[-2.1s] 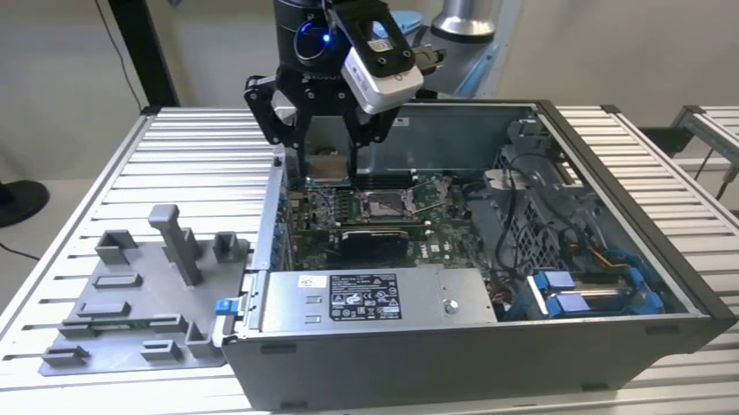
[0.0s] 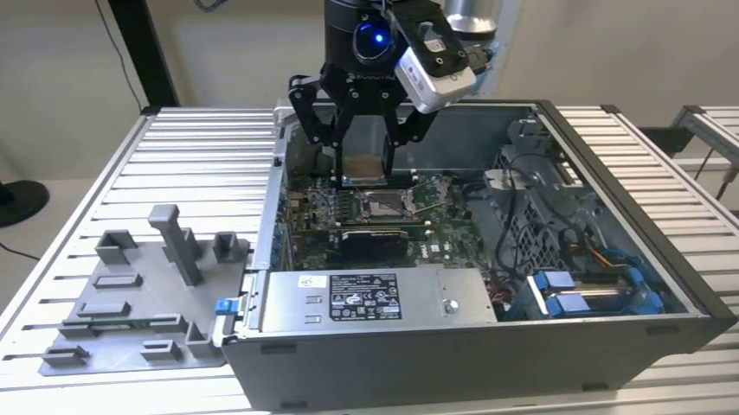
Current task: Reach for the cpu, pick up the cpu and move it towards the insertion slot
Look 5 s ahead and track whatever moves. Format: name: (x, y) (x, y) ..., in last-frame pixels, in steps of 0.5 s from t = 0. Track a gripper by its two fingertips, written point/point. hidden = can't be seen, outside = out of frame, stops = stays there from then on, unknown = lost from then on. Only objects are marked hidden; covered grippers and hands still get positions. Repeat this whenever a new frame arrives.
square metallic CPU chip: (364, 168) (365, 168) (367, 168) (377, 168) (392, 167) (403, 167) (413, 167) (421, 167) stops
gripper: (362, 170)/(362, 170) (362, 170)/(362, 170) (363, 170)/(363, 170) (374, 170)/(374, 170) (389, 170)/(389, 170) (401, 170)/(401, 170) (411, 169)/(411, 169) (417, 169)/(417, 169) stops

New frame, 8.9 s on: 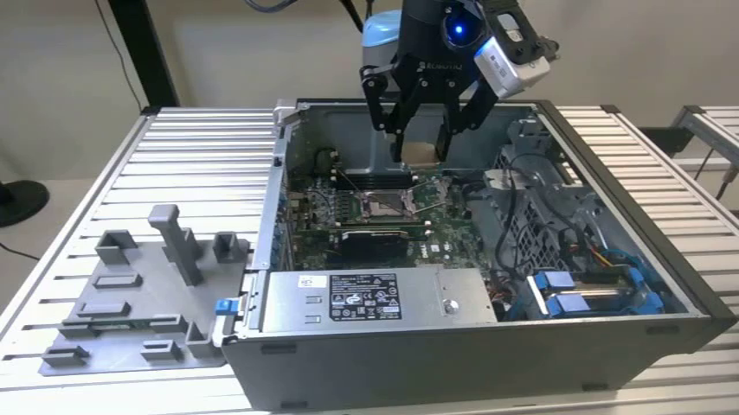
square metallic CPU chip: (419, 154) (419, 154) (419, 153) (419, 150) (418, 144) (417, 138) (416, 132) (415, 126) (413, 121) stops
gripper: (416, 157)/(416, 157) (416, 157)/(416, 157) (416, 157)/(416, 157) (416, 153)/(416, 153) (416, 146)/(416, 146) (414, 139)/(414, 139) (412, 132)/(412, 132) (411, 127)/(411, 127) (411, 123)/(411, 123) stops

